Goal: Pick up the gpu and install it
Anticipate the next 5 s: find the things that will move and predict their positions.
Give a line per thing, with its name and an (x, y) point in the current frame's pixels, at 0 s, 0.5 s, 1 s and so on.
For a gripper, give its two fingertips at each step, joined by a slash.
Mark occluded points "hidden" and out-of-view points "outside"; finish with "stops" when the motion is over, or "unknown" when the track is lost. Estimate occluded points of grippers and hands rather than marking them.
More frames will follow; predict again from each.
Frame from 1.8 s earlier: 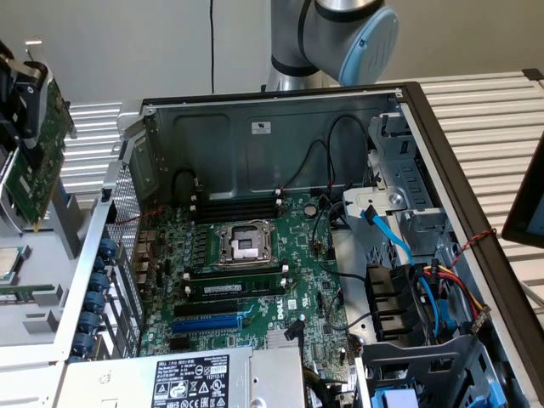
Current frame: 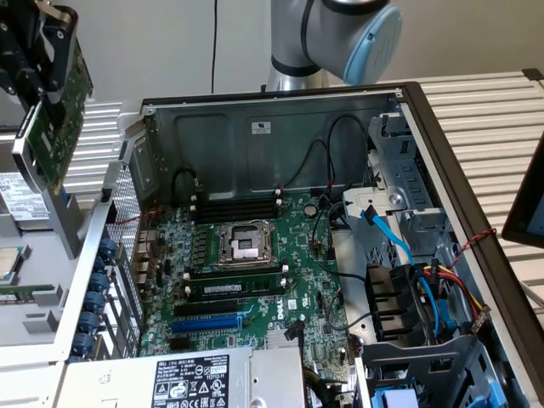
graphics card with black fan: (55, 116) (60, 105) (73, 100) (91, 99) (111, 100) (133, 102) (154, 103) (174, 107) (187, 117) (204, 122) (224, 125)
gripper: (41, 143)/(23, 144) (48, 130)/(29, 130) (63, 120)/(43, 121) (87, 118)/(67, 118) (112, 116)/(92, 116) (137, 114)/(117, 114) (162, 112)/(142, 112) (186, 111)/(166, 112) (203, 121)/(184, 121) (228, 125)/(208, 125) (248, 128)/(228, 129)

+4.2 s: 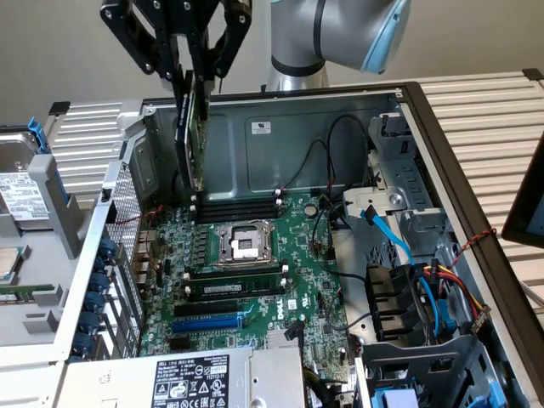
graphics card with black fan: (192, 121) (212, 123) (225, 126) (228, 128) (231, 131) (234, 133) (233, 134) (231, 135) stops
gripper: (212, 124)/(193, 124) (238, 126)/(218, 126) (253, 130)/(233, 130) (264, 132)/(244, 133) (261, 134)/(241, 135) (259, 136)/(238, 138) (256, 137)/(236, 140) (253, 138)/(233, 142) (250, 139)/(231, 143) (251, 139)/(232, 144) (254, 139)/(235, 144)

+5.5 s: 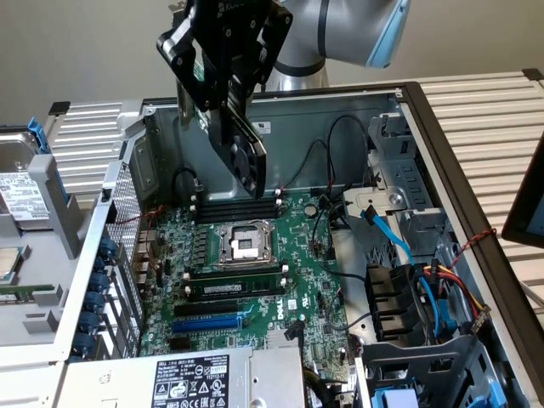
graphics card with black fan: (227, 137) (225, 136) (224, 136) (224, 137) (224, 139) (224, 141) (224, 143) (223, 146) (223, 150) (222, 154) (222, 158)
gripper: (252, 140)/(234, 146) (250, 141)/(233, 147) (249, 142)/(234, 150) (250, 143)/(236, 151) (253, 144)/(240, 153) (258, 145)/(246, 154) (259, 147)/(249, 157) (258, 150)/(250, 160) (257, 153)/(250, 164) (257, 157)/(252, 167) (256, 160)/(253, 171)

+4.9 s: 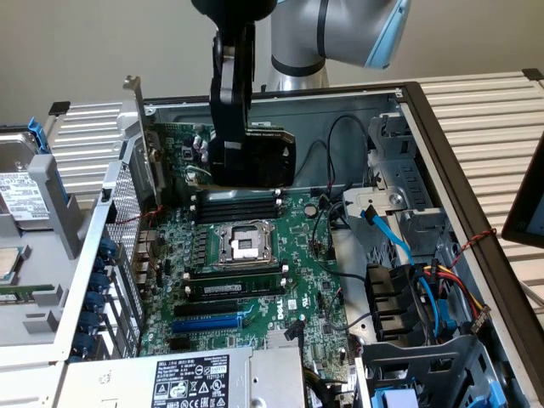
graphics card with black fan: (222, 157) (222, 162) (223, 165) (225, 168) (226, 170) (226, 173) (225, 182) (223, 188) (221, 194) (219, 197) (216, 200)
gripper: (256, 159)/(253, 170) (256, 163)/(255, 173) (258, 166)/(258, 176) (260, 167)/(262, 177) (262, 168)/(265, 178) (262, 170)/(265, 180) (262, 178)/(265, 188) (262, 187)/(264, 197) (259, 195)/(260, 205) (257, 200)/(257, 210) (251, 204)/(251, 214)

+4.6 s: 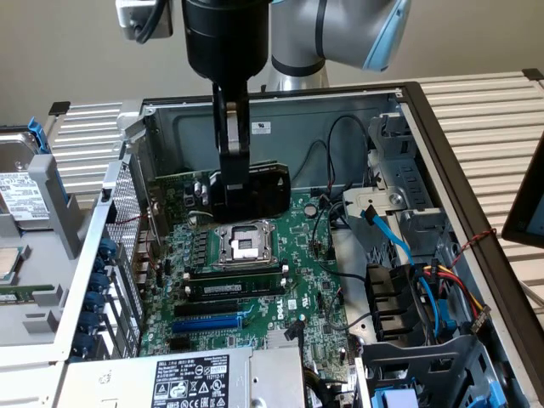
graphics card with black fan: (218, 198) (215, 201) (212, 204) (210, 208) (206, 217) (205, 229) (205, 237) (204, 243) (204, 249) (204, 256) (200, 260)
gripper: (256, 201)/(256, 211) (250, 205)/(249, 215) (248, 208)/(247, 219) (246, 212)/(244, 223) (241, 220)/(240, 231) (240, 232)/(238, 243) (239, 242)/(237, 254) (239, 246)/(237, 258) (240, 251)/(238, 263) (239, 261)/(237, 273) (236, 265)/(234, 277)

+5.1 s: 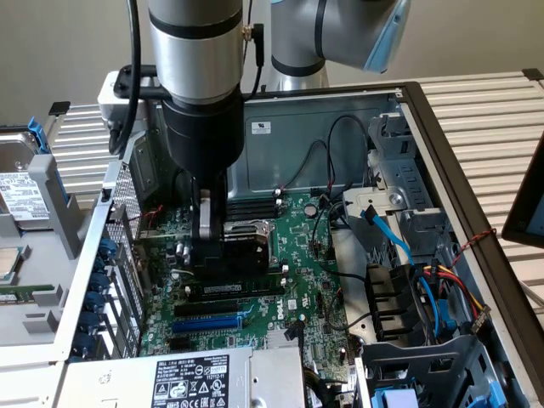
graphics card with black fan: (199, 260) (199, 268) (199, 275) (198, 280) (197, 282) (196, 281) (196, 281) (196, 281) (196, 281) (195, 281) (194, 285)
gripper: (235, 266)/(232, 278) (233, 273)/(231, 285) (233, 280)/(231, 292) (233, 285)/(231, 298) (231, 288)/(229, 301) stops

